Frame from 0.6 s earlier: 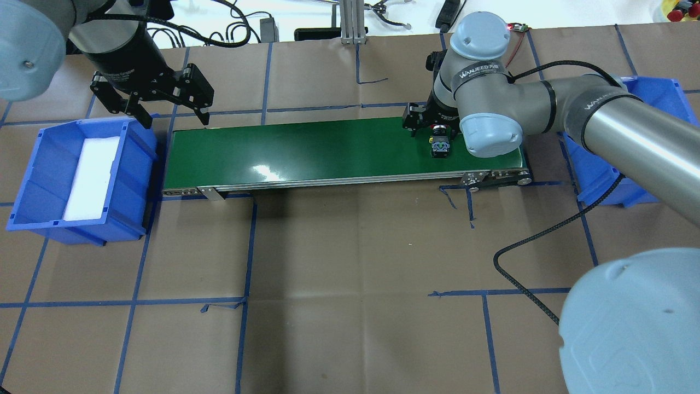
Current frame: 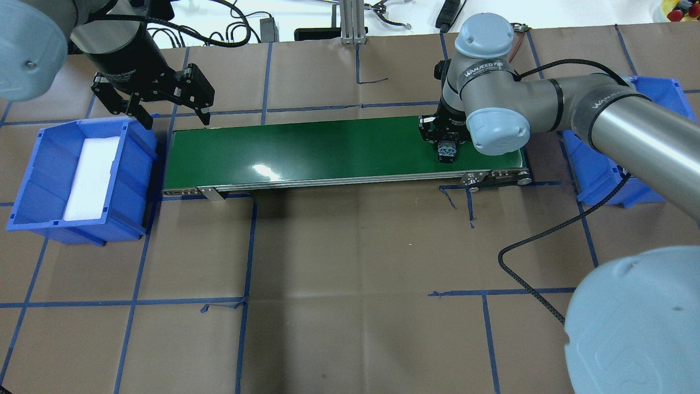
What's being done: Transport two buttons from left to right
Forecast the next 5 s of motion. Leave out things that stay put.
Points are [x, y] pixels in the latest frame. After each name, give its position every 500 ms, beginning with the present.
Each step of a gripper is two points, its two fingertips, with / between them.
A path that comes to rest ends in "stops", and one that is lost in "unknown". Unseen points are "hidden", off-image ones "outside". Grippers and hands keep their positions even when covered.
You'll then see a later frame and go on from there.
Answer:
red-capped push button: [446, 146] [509, 119] [571, 92] [625, 81] [631, 91] [618, 105] [613, 117] [609, 120] stops
robot's right gripper: [437, 144]/[454, 145] [474, 121]/[493, 120] [577, 76]/[597, 73] [635, 74]/[653, 69] [612, 90]/[627, 86] [600, 106]/[616, 103] [598, 118]/[613, 114] [595, 116]/[619, 111] [600, 105]/[635, 97] [612, 66]/[654, 56] [524, 46]/[572, 48]

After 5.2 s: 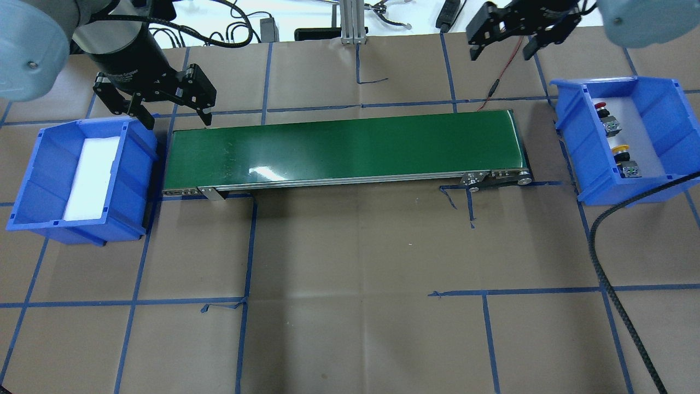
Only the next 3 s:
robot's right gripper: [475, 55]/[524, 55] [445, 97]/[497, 93] [460, 124]/[515, 118] [472, 129]/[529, 121] [473, 124]/[530, 117] [472, 116]/[530, 109] [473, 113]/[531, 106]

